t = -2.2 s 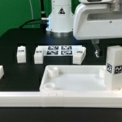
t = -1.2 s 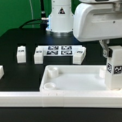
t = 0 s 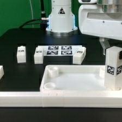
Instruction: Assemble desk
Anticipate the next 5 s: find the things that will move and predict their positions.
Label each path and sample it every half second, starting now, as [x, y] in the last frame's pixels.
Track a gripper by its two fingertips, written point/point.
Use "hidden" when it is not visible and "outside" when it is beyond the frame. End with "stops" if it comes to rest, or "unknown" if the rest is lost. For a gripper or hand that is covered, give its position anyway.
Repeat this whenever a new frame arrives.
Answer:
gripper: [110, 55]/[121, 58] [107, 55]/outside [102, 56]/outside [102, 57]/outside [104, 59]/outside [110, 58]/[120, 56] [109, 58]/[121, 57] [108, 57]/[120, 58] [110, 56]/[120, 58] [103, 55]/outside [101, 57]/outside

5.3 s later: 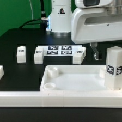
white square desk top: [82, 80] [82, 80] [82, 80] [82, 80] [77, 78] [74, 77] [75, 77] [75, 78] stops
white tagged desk leg: [114, 69] [114, 69] [115, 69] [115, 69] [109, 68] [105, 68] [106, 66] [107, 66] stops
gripper: [102, 59]/outside [104, 60]/outside [111, 59]/[121, 56] [109, 58]/[121, 57] [105, 58]/[117, 59] [97, 57]/[109, 59] [94, 45]/[119, 49] [79, 37]/[102, 39] [79, 37]/[102, 39] [69, 42]/[89, 43] [67, 46]/[87, 48]

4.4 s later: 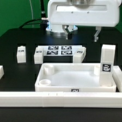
white tagged desk leg: [79, 55] [79, 55] [79, 55] [79, 55] [79, 55] [79, 55] [79, 55] [79, 55] [79, 55] [78, 55] [77, 55]
gripper: [71, 39]/[92, 41] [69, 44]/[89, 45] [64, 54]/[83, 56] [64, 51]/[83, 53] [62, 51]/[81, 53] [65, 51]/[84, 53] [65, 51]/[83, 54] [67, 52]/[84, 54] [65, 56]/[82, 58] [66, 57]/[83, 59] [71, 57]/[78, 58]

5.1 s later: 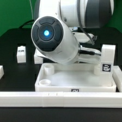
white tagged desk leg: [77, 55] [73, 50] [70, 48] [69, 47] [67, 47] [66, 46] [64, 53] [62, 52] [52, 53] [45, 53] [44, 58]
gripper: [70, 57]/[78, 58] [66, 51]/[74, 51] [64, 50]/[72, 51] [59, 39]/[68, 39] [58, 39]/[68, 39] [58, 30]/[69, 30] [56, 33]/[67, 33] [54, 30]/[66, 31] [43, 29]/[55, 30] [38, 30]/[50, 31] [37, 35]/[49, 36]

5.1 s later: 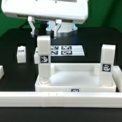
white square desk top: [75, 78] [76, 78] [75, 78] [75, 78] [75, 78] [75, 78] [75, 78] [75, 78] [74, 78] [75, 78] [79, 77]
white tagged desk leg: [107, 66] [108, 66] [106, 64] [106, 64] [106, 64] [106, 64] [106, 64] [106, 64] [106, 64] [106, 64] [111, 63]
white tagged desk leg: [44, 59] [45, 62] [44, 64] [44, 64] [44, 64] [44, 64] [44, 64] [44, 64] [44, 64] [44, 64] [49, 64]
gripper: [38, 36]/[50, 38] [38, 40]/[50, 41] [38, 42]/[50, 43] [31, 41]/[56, 44] [26, 35]/[53, 38] [31, 41]/[58, 42] [33, 46]/[60, 45] [30, 49]/[57, 48] [38, 52]/[50, 51] [38, 51]/[50, 52] [42, 51]/[53, 52]

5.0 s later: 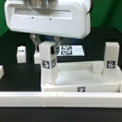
white square desk top: [79, 77] [74, 76] [72, 75] [72, 75] [72, 75] [72, 75] [71, 75] [71, 75] [71, 75] [73, 75] [73, 75]
white tagged desk leg: [111, 63] [107, 58] [106, 56] [106, 56] [106, 56] [106, 56] [105, 57] [104, 56] [104, 55] [106, 55] [106, 55]
white tagged desk leg: [49, 64] [52, 65] [51, 66] [51, 66] [51, 66] [51, 66] [51, 66] [52, 66] [53, 66] [57, 66] [59, 66]
gripper: [42, 51]/[53, 52] [47, 52]/[53, 54] [46, 51]/[58, 55] [43, 52]/[65, 55] [38, 54]/[65, 53] [37, 55]/[64, 52] [42, 55]/[58, 52] [44, 54]/[56, 53] [47, 54]/[59, 54] [51, 54]/[60, 56] [53, 53]/[58, 57]

